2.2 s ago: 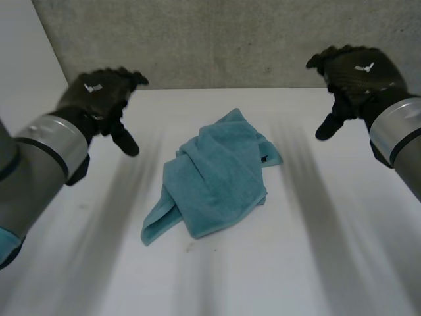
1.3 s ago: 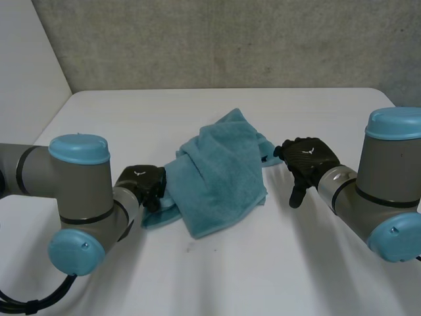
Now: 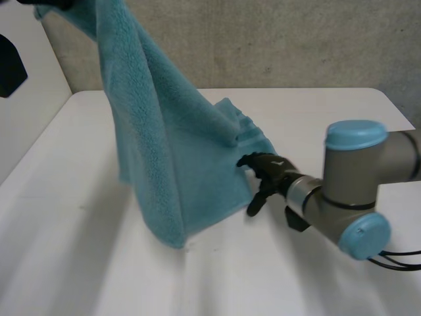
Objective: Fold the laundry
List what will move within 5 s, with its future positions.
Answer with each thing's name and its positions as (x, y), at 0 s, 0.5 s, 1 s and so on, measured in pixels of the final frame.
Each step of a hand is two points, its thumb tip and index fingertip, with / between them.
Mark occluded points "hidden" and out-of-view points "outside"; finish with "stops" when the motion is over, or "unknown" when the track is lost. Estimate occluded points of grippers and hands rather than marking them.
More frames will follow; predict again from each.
teal towel: (172, 135) (179, 135) (186, 135) (220, 165) (220, 203) (220, 203) (220, 203) (218, 200) (211, 166) (210, 134) (217, 164)
left robot hand: (66, 3)/(82, 0) (74, 17)/(88, 4) (83, 30)/(95, 7) (119, 119)/(135, 86) (125, 192)/(157, 128) (125, 199)/(147, 153) (126, 215)/(136, 192) (120, 198)/(127, 182) (104, 137)/(111, 124) (97, 102)/(104, 86) (101, 158)/(110, 135)
right robot hand: (251, 213)/(238, 165) (265, 162)/(253, 125) (279, 110)/(269, 86) (293, 145)/(277, 104) (290, 180)/(268, 118) (300, 191)/(277, 134) (307, 208)/(284, 156) (310, 203)/(285, 154) (316, 153)/(296, 119) (319, 111)/(308, 88) (321, 167)/(305, 127)

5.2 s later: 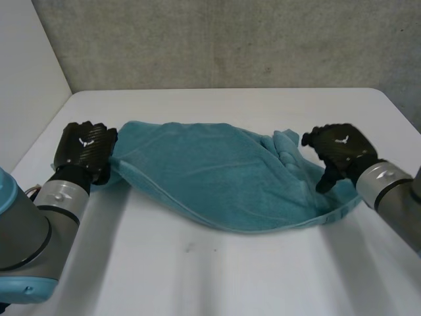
teal towel: (220, 176) (220, 175) (222, 172) (227, 168) (227, 135) (230, 175) (228, 163) (226, 150) (231, 159) (231, 164) (231, 164)
left robot hand: (102, 181)/(112, 155) (97, 178)/(106, 153) (96, 180)/(105, 157) (101, 205)/(107, 181) (39, 120)/(47, 95) (80, 162)/(91, 144) (92, 167)/(100, 149) (103, 171)/(109, 155) (96, 156)/(104, 138) (99, 145)/(109, 110) (101, 145)/(115, 91)
right robot hand: (321, 190)/(304, 142) (362, 209)/(335, 171) (360, 193)/(345, 174) (392, 171)/(384, 157) outside (403, 155)/(384, 135) (379, 166)/(364, 145) (356, 176)/(344, 155) (371, 159)/(356, 137) (369, 149)/(355, 111) (372, 154)/(363, 103)

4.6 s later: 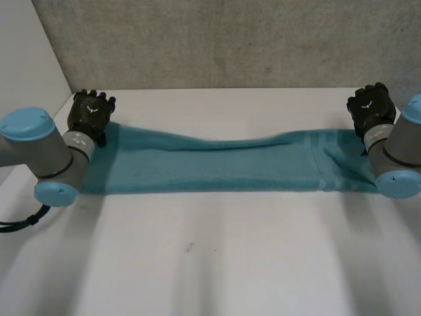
teal towel: (230, 163) (232, 164) (232, 164) (232, 164) (239, 164) (248, 166) (245, 168) (230, 174) (232, 172) (210, 176) (207, 176)
left robot hand: (102, 144)/(112, 100) (101, 145)/(116, 89) (120, 187)/(132, 128) (120, 190)/(132, 131) (121, 192)/(133, 133) (121, 191)/(133, 132) (118, 189)/(130, 129) (120, 191)/(133, 130) (126, 194)/(139, 134) (125, 168)/(132, 106) (172, 181)/(178, 132)
right robot hand: (364, 150)/(350, 103) (374, 155)/(366, 103) (376, 188)/(367, 167) (379, 186)/(373, 169) (387, 181)/(383, 168) (351, 161)/(345, 147) (238, 124)/(222, 105) (247, 163)/(228, 113) (307, 161)/(297, 140) (227, 170)/(208, 124) (228, 184)/(216, 139)

